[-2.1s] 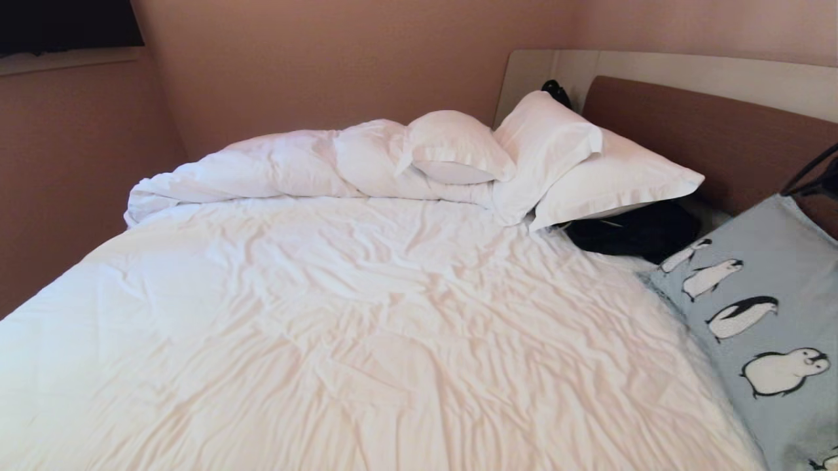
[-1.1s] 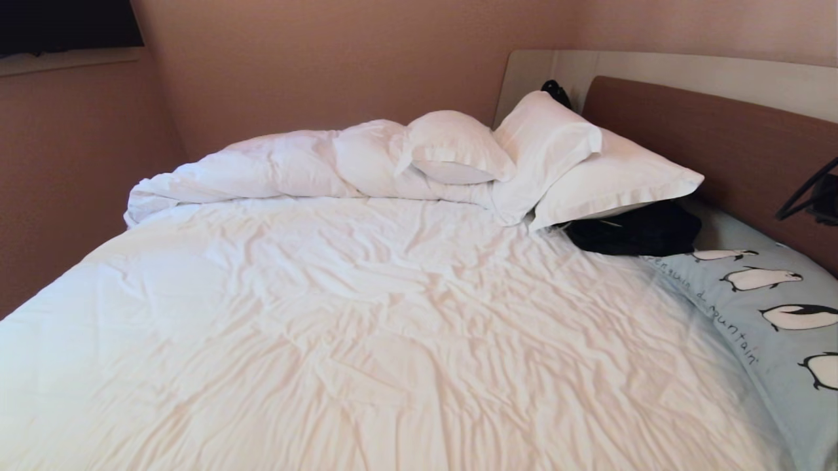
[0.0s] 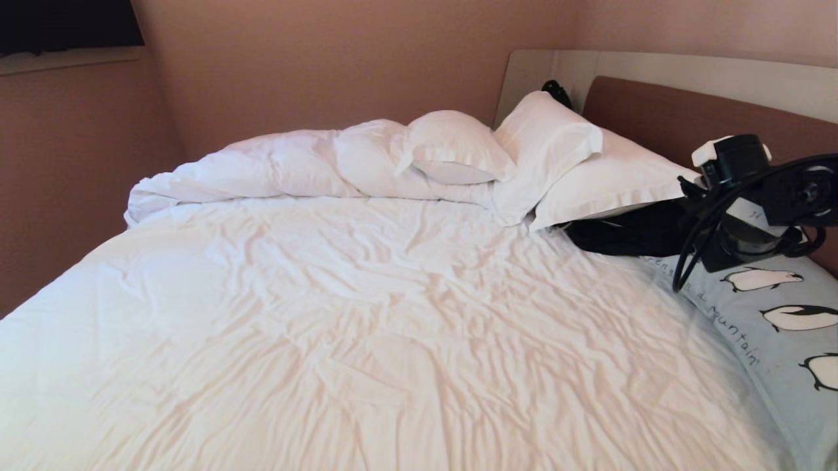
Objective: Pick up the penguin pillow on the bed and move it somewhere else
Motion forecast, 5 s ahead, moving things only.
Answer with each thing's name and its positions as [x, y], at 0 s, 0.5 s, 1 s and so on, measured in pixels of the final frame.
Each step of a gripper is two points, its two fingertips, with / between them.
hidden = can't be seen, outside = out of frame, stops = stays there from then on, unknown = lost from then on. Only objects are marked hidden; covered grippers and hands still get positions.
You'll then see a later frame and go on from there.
robot's right gripper: [734, 249]/[734, 249] [742, 271]/[742, 271] [725, 272]/[725, 271] [705, 272]/[705, 272] [699, 284]/[699, 284] [698, 288]/[698, 288] [694, 305]/[694, 305] [673, 319]/[673, 319] [672, 322]/[673, 322] [687, 322]/[687, 322] [698, 317]/[716, 315]

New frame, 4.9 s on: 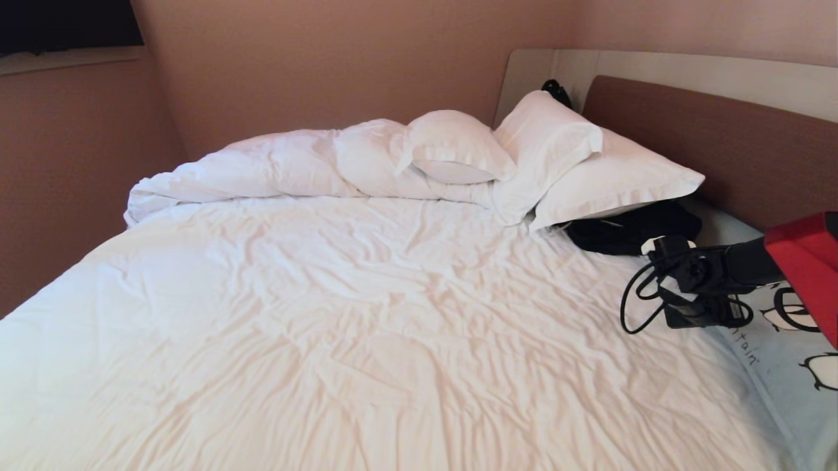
blue penguin pillow: [780, 322] [780, 322] [781, 322] [783, 322] [787, 322] [787, 321] [785, 319] [779, 319] [772, 320] [765, 321] [763, 318]
robot's right gripper: [700, 318]/[711, 317] [697, 309]/[739, 303] [698, 322]/[750, 313] [717, 329]/[773, 318] [735, 335]/[789, 322] [763, 322]/[766, 321] [763, 314]/[764, 314] [752, 305]/[753, 305] [734, 304]/[735, 304] [724, 308]/[725, 308] [723, 291]/[724, 291]

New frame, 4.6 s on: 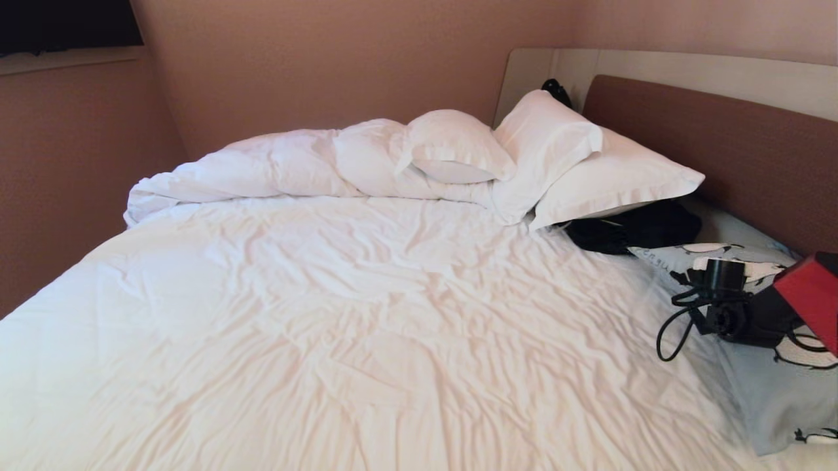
robot's right gripper: [724, 305]/[724, 305] [723, 288]/[724, 287] [719, 289]/[719, 289] [725, 289]/[725, 289] [724, 295]/[724, 294] [724, 296]/[725, 295] [709, 303]/[739, 288] [684, 286]/[731, 261] [697, 197]/[762, 180] [822, 45]/[825, 45] [810, 71]/[810, 71]

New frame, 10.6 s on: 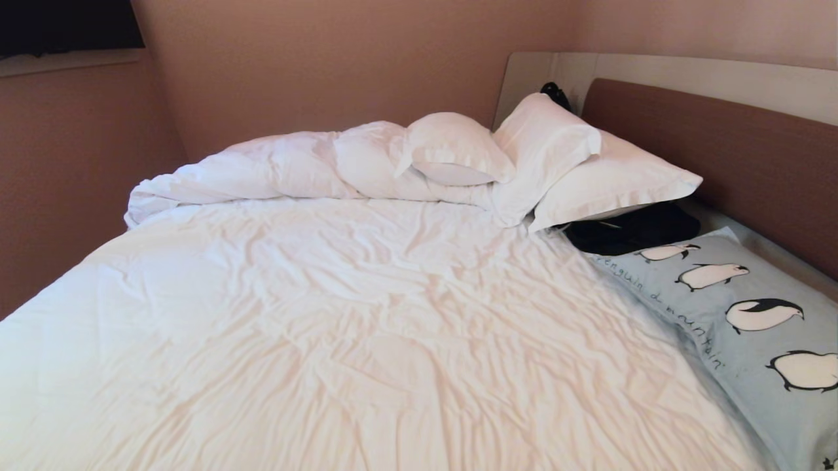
robot's right gripper: outside outside outside outside outside [826, 372]/[826, 372] [724, 320]/[724, 320] [700, 291]/[700, 291] [748, 190]/[748, 190] [767, 235]/[767, 235] [767, 244]/[771, 245]

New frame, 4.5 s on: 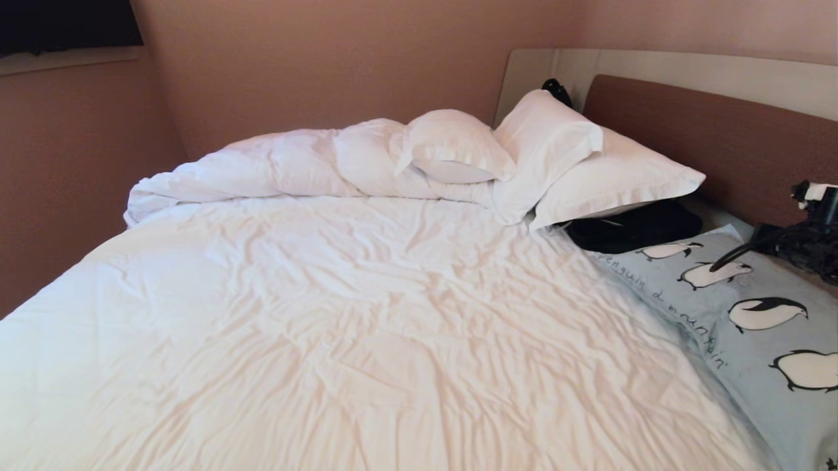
blue penguin pillow: [749, 323] [749, 323] [749, 323] [748, 324] [747, 326] [746, 328] [746, 328] [746, 324] [746, 322] [741, 318] [721, 309]
robot's right gripper: [768, 231]/[768, 231] [767, 246]/[768, 247] [752, 247]/[792, 259] [726, 299]/[777, 314] [713, 333]/[765, 346] [714, 347]/[756, 357] [725, 346]/[746, 352] [742, 319]/[742, 319] [740, 297]/[741, 297] [746, 274]/[746, 274] [736, 251]/[737, 251]

